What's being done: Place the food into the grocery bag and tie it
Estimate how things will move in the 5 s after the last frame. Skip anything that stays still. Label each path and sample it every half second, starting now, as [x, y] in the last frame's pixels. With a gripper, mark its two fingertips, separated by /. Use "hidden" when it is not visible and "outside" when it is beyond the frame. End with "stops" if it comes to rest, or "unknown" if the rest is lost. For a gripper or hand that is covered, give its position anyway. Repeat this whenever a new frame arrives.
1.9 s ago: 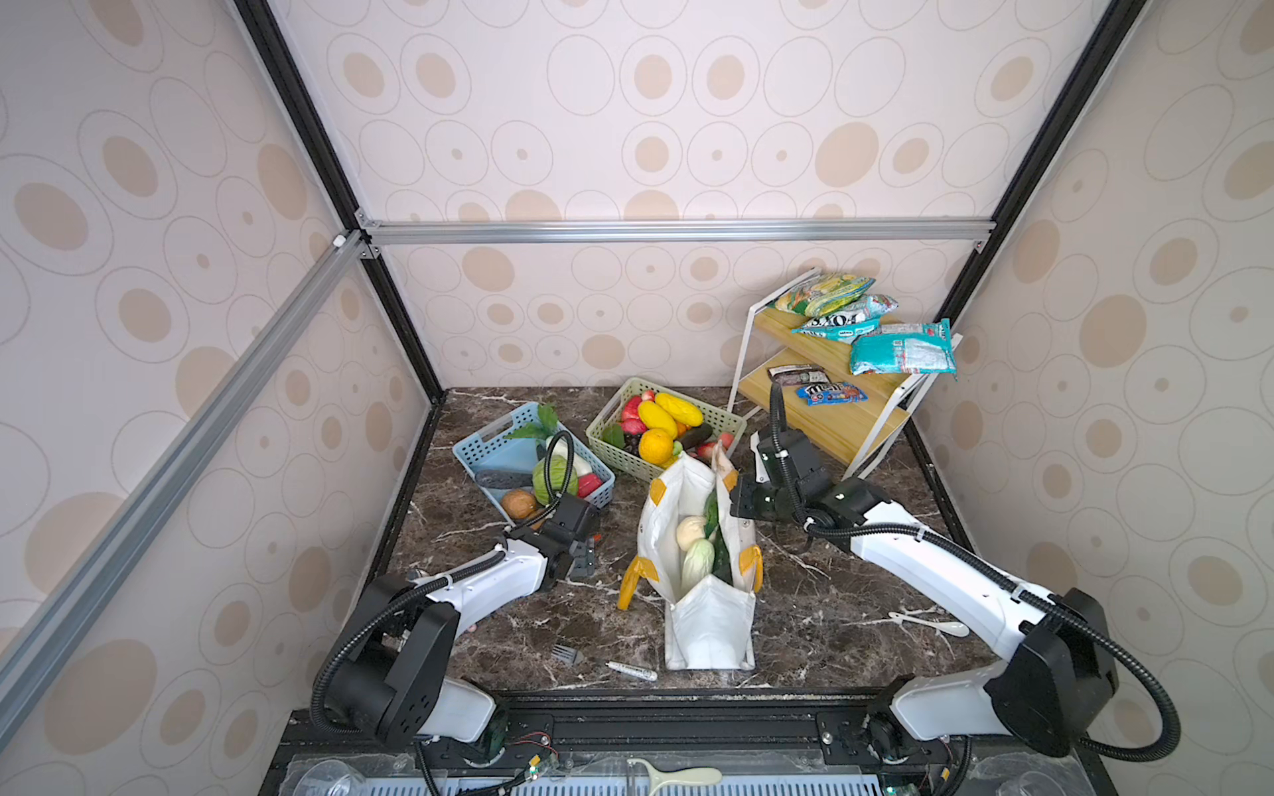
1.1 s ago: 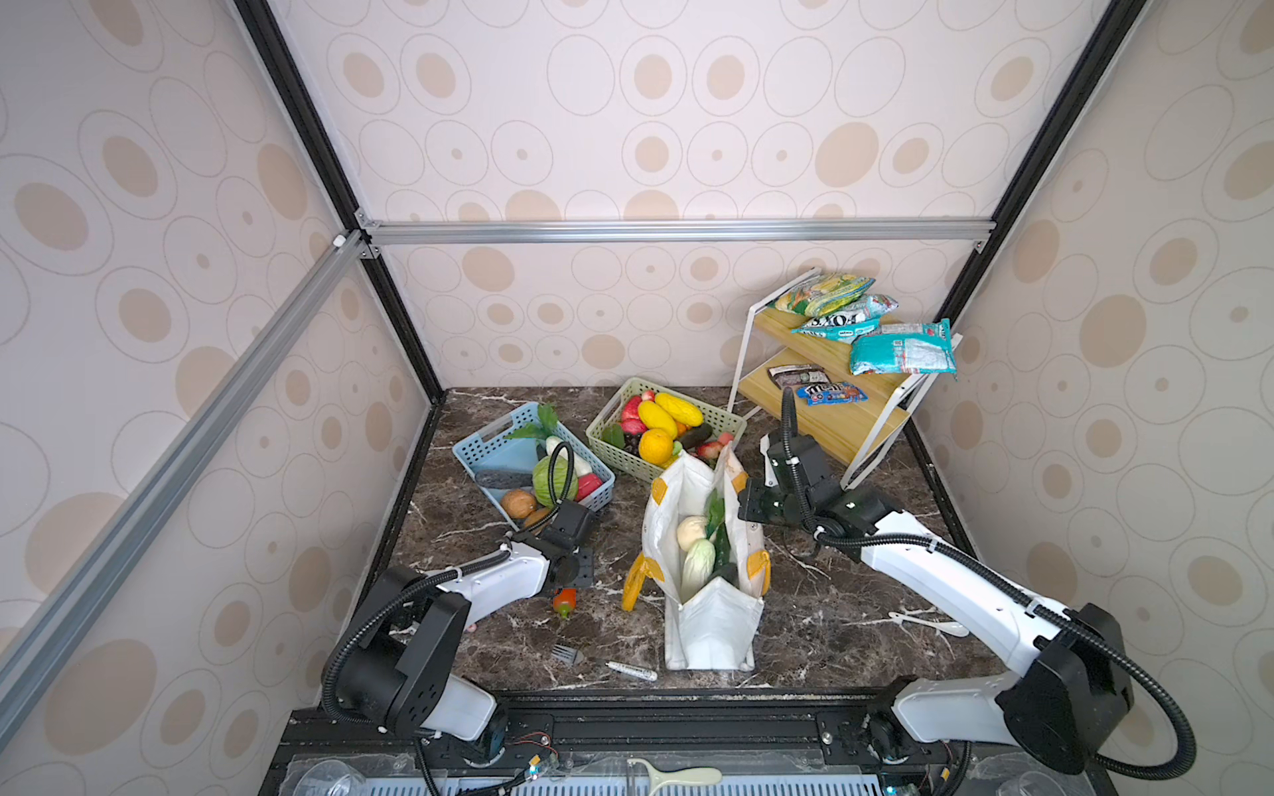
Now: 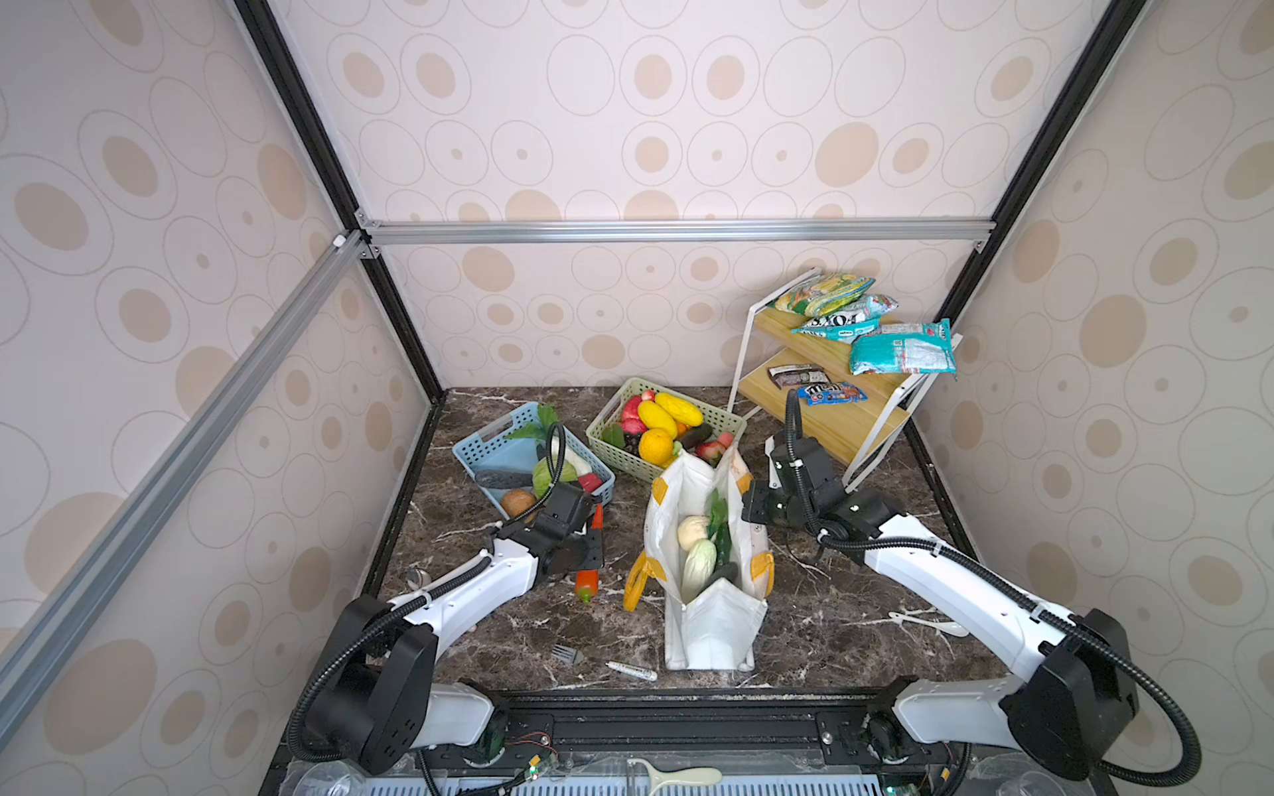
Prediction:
orange carrot: [591, 551] [610, 506] [641, 481] [696, 495] [708, 538] [715, 567] stops
left gripper: [587, 559]/[603, 551] [610, 513]/[618, 498] [642, 489]/[652, 471] [697, 503]/[711, 487] [709, 540]/[724, 525] [711, 535]/[728, 514] [694, 470]/[704, 454] [658, 447]/[667, 431] [665, 454]/[680, 440] [664, 460]/[682, 446] [676, 452]/[693, 438]

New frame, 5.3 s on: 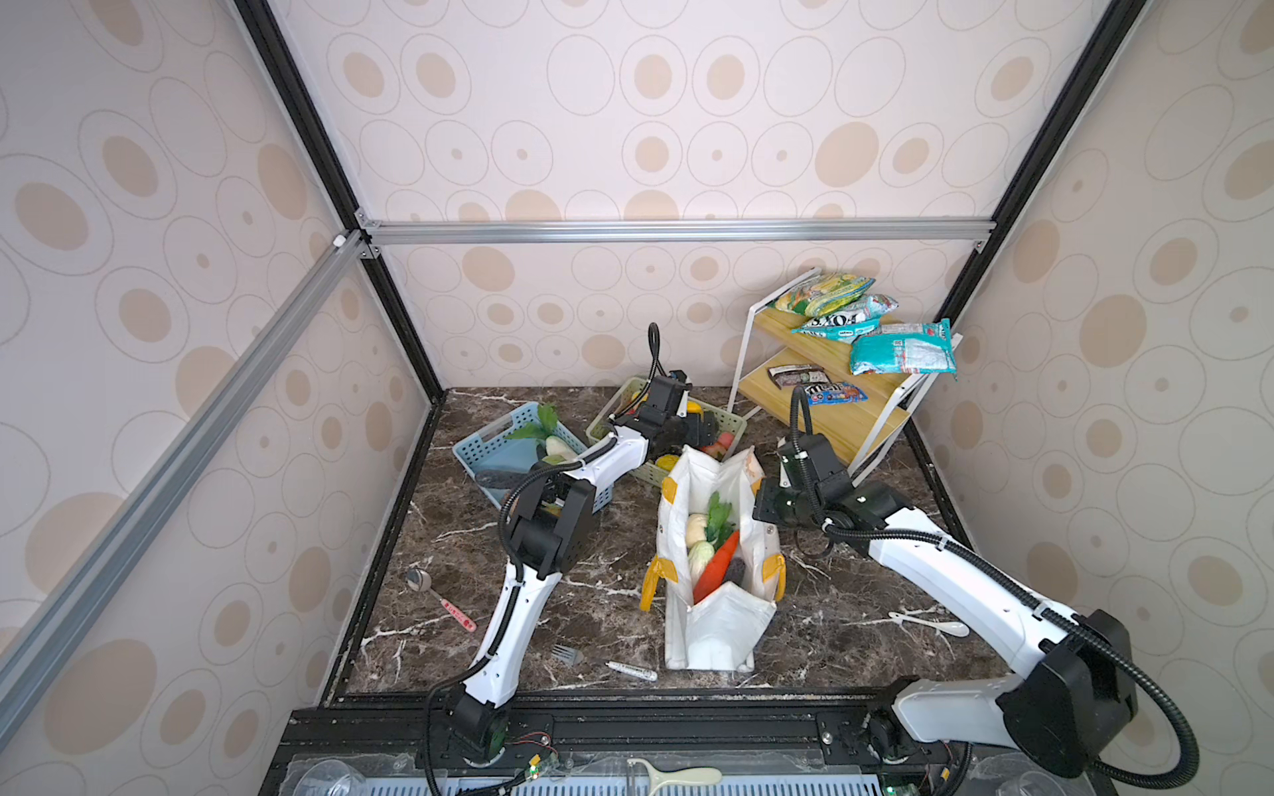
bunch of dark grapes: hidden [647, 446] [646, 444] [645, 445] [644, 443] [648, 431] [654, 407] [664, 393] [690, 419] [716, 479] [726, 510]
left gripper: [695, 444]/[711, 432] [667, 417]/[679, 395] [645, 430]/[661, 413] [636, 444]/[654, 431] [635, 445]/[651, 435] [637, 431]/[649, 421] [639, 411]/[647, 399] [640, 400]/[647, 388] [663, 426]/[669, 413] [690, 486]/[698, 472] [704, 521]/[713, 507]

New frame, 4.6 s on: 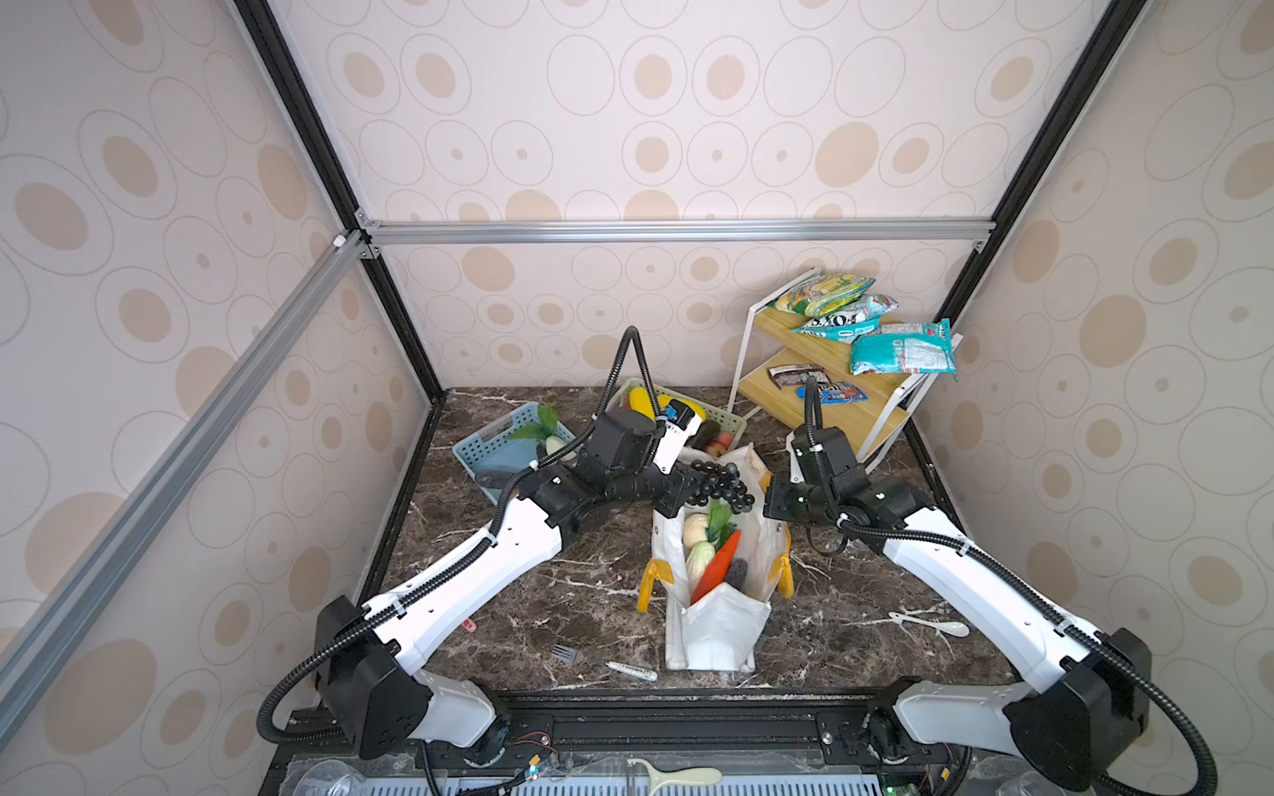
bunch of dark grapes: [717, 486] [728, 514] [736, 532] [734, 547] stops
left gripper: [691, 494]/[699, 480] [706, 525]/[716, 511] [712, 544]/[730, 525] [721, 515]/[738, 493] [680, 509]/[693, 488] [648, 546]/[656, 526] [661, 579]/[669, 561] [665, 583]/[671, 573] [637, 527]/[641, 517] [631, 482]/[635, 473] [622, 477]/[626, 467]
right gripper: [762, 505]/[764, 497] [762, 504]/[764, 496] [766, 503]/[768, 496] [772, 505]/[774, 497] [775, 505]/[777, 497] [776, 505]/[778, 497] [776, 505]/[778, 497] [776, 505]/[778, 497] [795, 511]/[797, 492] [839, 515]/[841, 497] [821, 562]/[823, 544]

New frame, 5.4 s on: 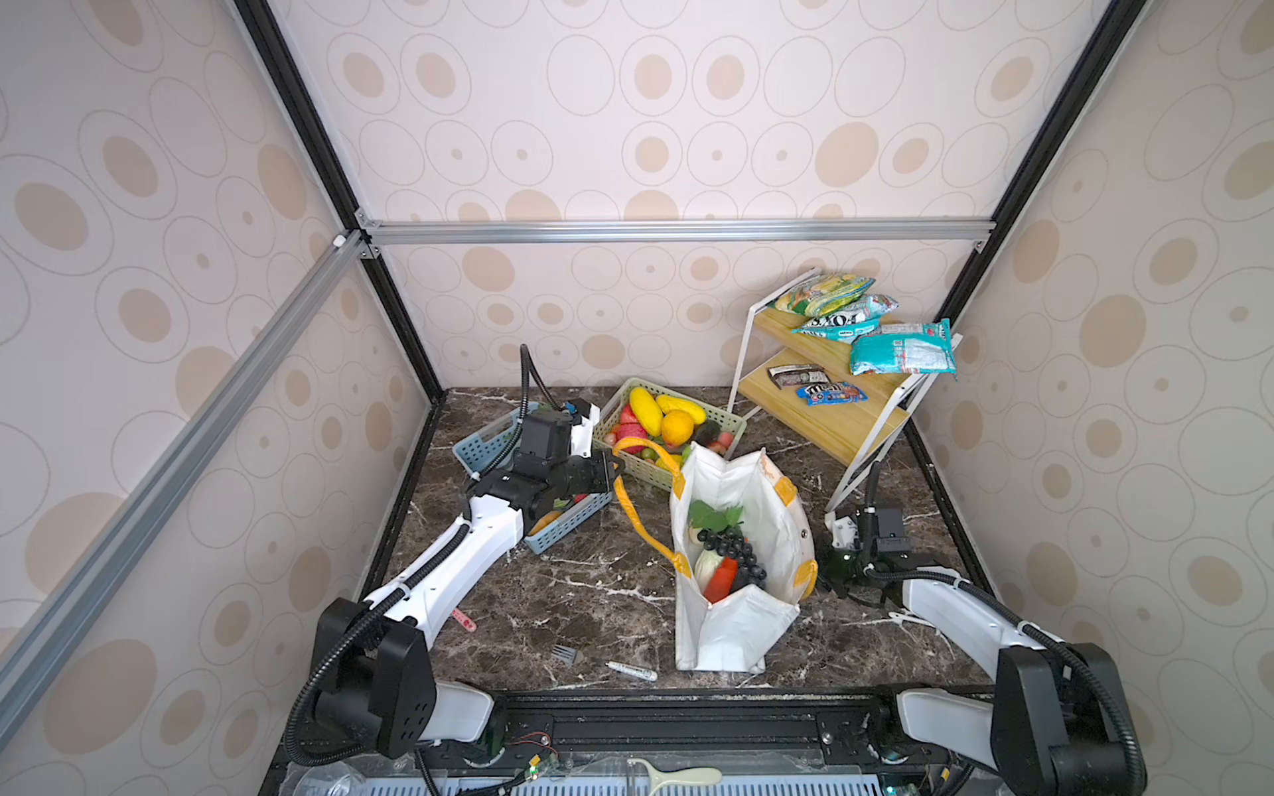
orange carrot: [723, 577] [723, 577] [723, 577] [721, 577] [698, 576] [688, 573] [703, 580] [711, 581] [705, 579] stops
bunch of dark grapes: [731, 553] [731, 553] [731, 553] [729, 553] [708, 552] [699, 552] [713, 557] [721, 559] [717, 558] stops
white grocery bag with yellow handles: [735, 559] [735, 559] [735, 559] [731, 559] [710, 554] [700, 549] [708, 558] [712, 561] [707, 560] stops
left gripper: [617, 474]/[621, 464] [615, 466]/[619, 456] [615, 466]/[619, 456] [615, 466]/[619, 456] [617, 440]/[621, 430] [636, 420]/[639, 410] [678, 428]/[682, 418] [691, 431]/[695, 421] [705, 439]/[711, 423] stops
right gripper: [810, 579]/[812, 561] [812, 551]/[814, 533] [807, 576]/[809, 558] [806, 570]/[808, 560] [832, 521]/[834, 511] [808, 467]/[810, 457] [729, 463]/[731, 453] [694, 462]/[696, 452] [699, 463]/[701, 453] stops

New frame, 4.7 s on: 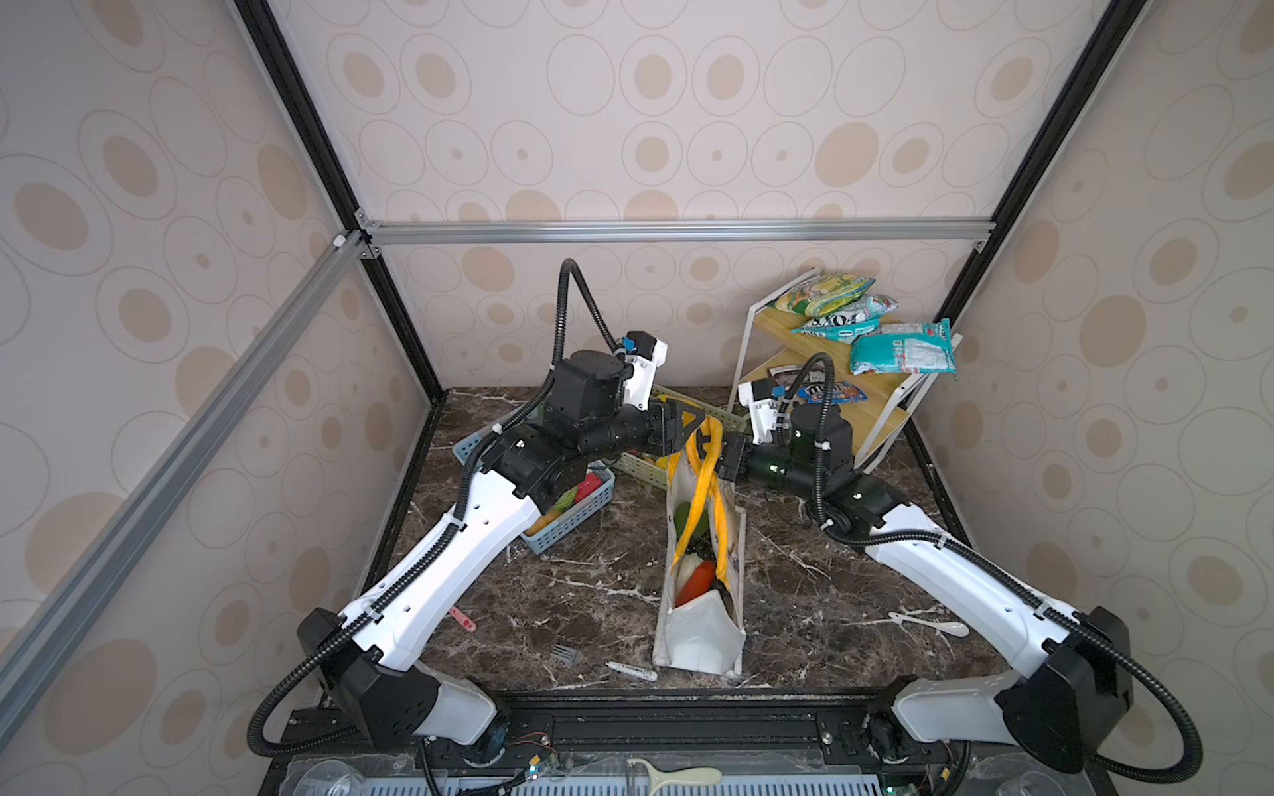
white grocery bag with yellow handles: [701, 557] [701, 557] [702, 557] [703, 557] [703, 557] [705, 557] [703, 558] [690, 564] [680, 567] stops
left gripper: [695, 432]/[699, 414] [707, 450]/[711, 432] [713, 451]/[717, 439] [715, 447]/[719, 437] [717, 442]/[721, 432] [719, 440]/[723, 430] [719, 440]/[723, 430] [719, 442]/[723, 432] [721, 437]/[725, 427] [725, 430]/[729, 420] [729, 423]/[733, 413]
right gripper: [709, 462]/[711, 452] [709, 464]/[711, 454] [719, 468]/[721, 454] [725, 484]/[727, 466] [725, 505]/[727, 488] [769, 505]/[773, 488] [727, 513]/[729, 495] [705, 532]/[707, 511] [698, 532]/[701, 511] [692, 524]/[696, 504] [687, 515]/[691, 496]

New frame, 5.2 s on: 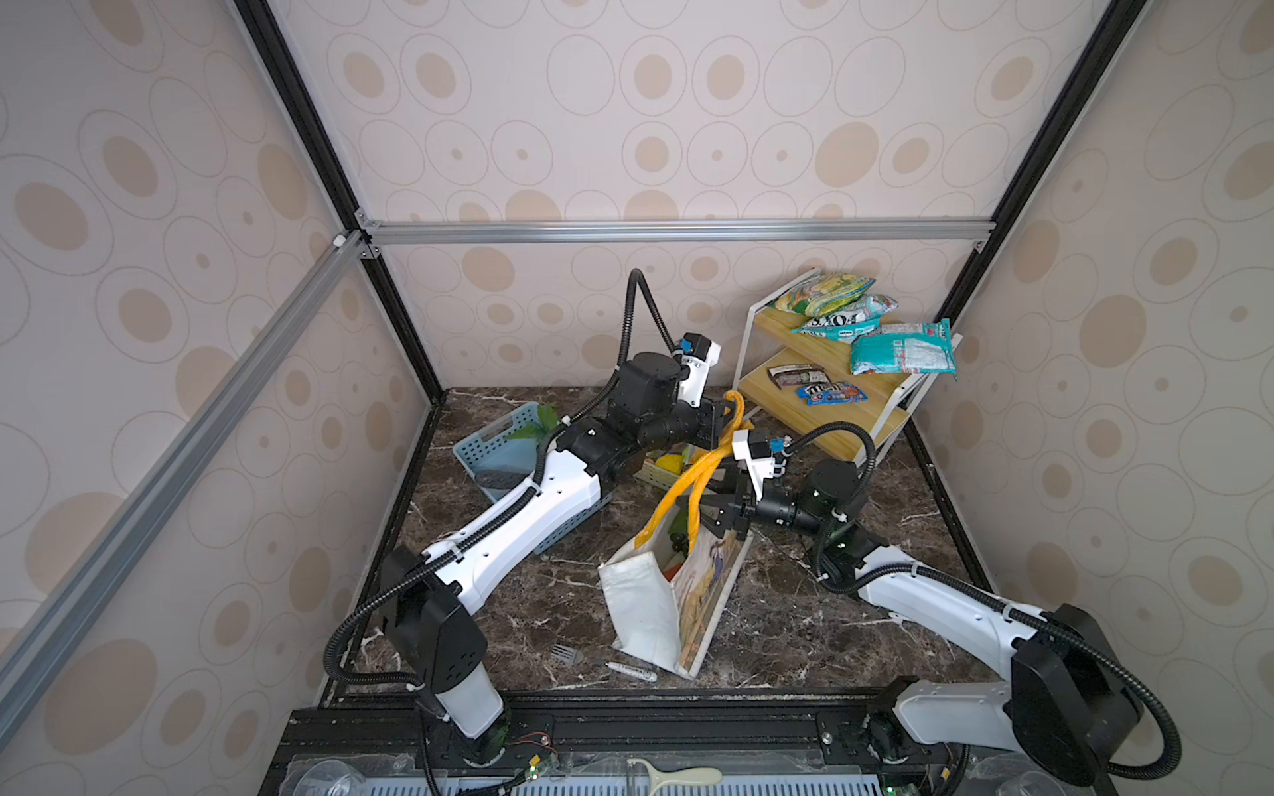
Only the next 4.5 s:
white grocery bag with yellow handles: [675, 567] [666, 564] [654, 557] [664, 556] [676, 557] [669, 557] [660, 556] [656, 555] [694, 547] [712, 539]
left gripper: [731, 420]/[735, 410] [721, 420]/[725, 410] [707, 415]/[712, 405] [704, 415]/[708, 405] [703, 416]/[707, 406] [703, 418]/[707, 408] [704, 416]/[708, 406] [704, 414]/[708, 404] [692, 420]/[695, 410] [668, 441]/[672, 431]
right gripper: [685, 511]/[689, 494] [677, 508]/[681, 490] [662, 492]/[669, 474] [666, 486]/[674, 468] [672, 484]/[680, 466] [668, 487]/[676, 469] [662, 482]/[670, 465] [659, 479]/[667, 463] [698, 484]/[704, 472] [738, 498]/[744, 488]

